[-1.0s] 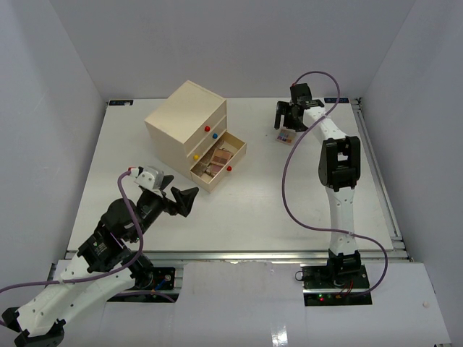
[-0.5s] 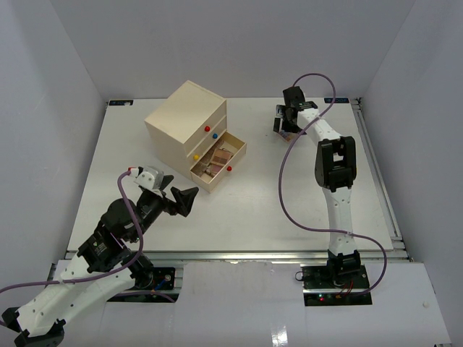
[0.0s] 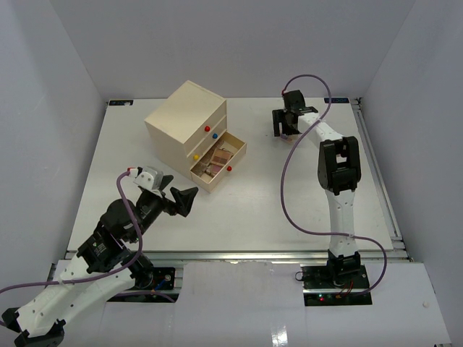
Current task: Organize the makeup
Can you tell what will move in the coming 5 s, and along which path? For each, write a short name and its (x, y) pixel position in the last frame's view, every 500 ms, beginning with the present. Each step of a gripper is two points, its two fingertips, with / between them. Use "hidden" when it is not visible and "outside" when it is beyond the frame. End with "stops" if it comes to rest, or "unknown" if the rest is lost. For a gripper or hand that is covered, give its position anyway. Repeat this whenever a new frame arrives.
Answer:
small colorful eyeshadow palette: (287, 136) (288, 136) (288, 136) (288, 136) hidden (277, 147) (246, 154) (220, 154) stops
robot's left gripper: (174, 175)/(197, 187) (174, 175)/(197, 186) (174, 175)/(198, 186) (174, 175)/(198, 186) (174, 175)/(198, 186) (173, 175)/(197, 186) (171, 175)/(195, 185) (171, 175)/(195, 185) (179, 160)/(204, 171) (164, 94)/(190, 96) (151, 103)/(172, 101)
robot's right gripper: (279, 135)/(298, 133) (272, 133)/(286, 121) (278, 140)/(287, 125) (281, 141)/(290, 127) (283, 141)/(290, 129) (282, 152)/(290, 142) (227, 167)/(231, 151) (214, 157)/(223, 140) (232, 147)/(247, 131) (243, 166)/(254, 160) (246, 167)/(251, 166)

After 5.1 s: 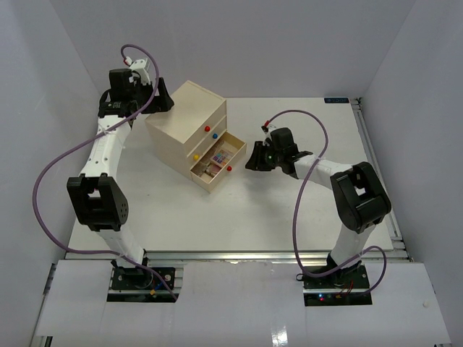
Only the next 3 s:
cream drawer with red knob: (218, 161) (215, 159) (204, 151) (200, 147) stops
robot's left gripper: (153, 103)/(173, 102) (163, 105)/(180, 105) (167, 105)/(183, 107) (162, 103)/(181, 103) (135, 70)/(157, 68) (172, 154)/(186, 163) (184, 170)/(196, 181)
robot's right gripper: (246, 166)/(250, 166) (228, 167)/(232, 168) (211, 156)/(215, 157) (221, 154)/(231, 156) (265, 161)/(278, 149) (278, 173)/(294, 158) (292, 177)/(313, 166)

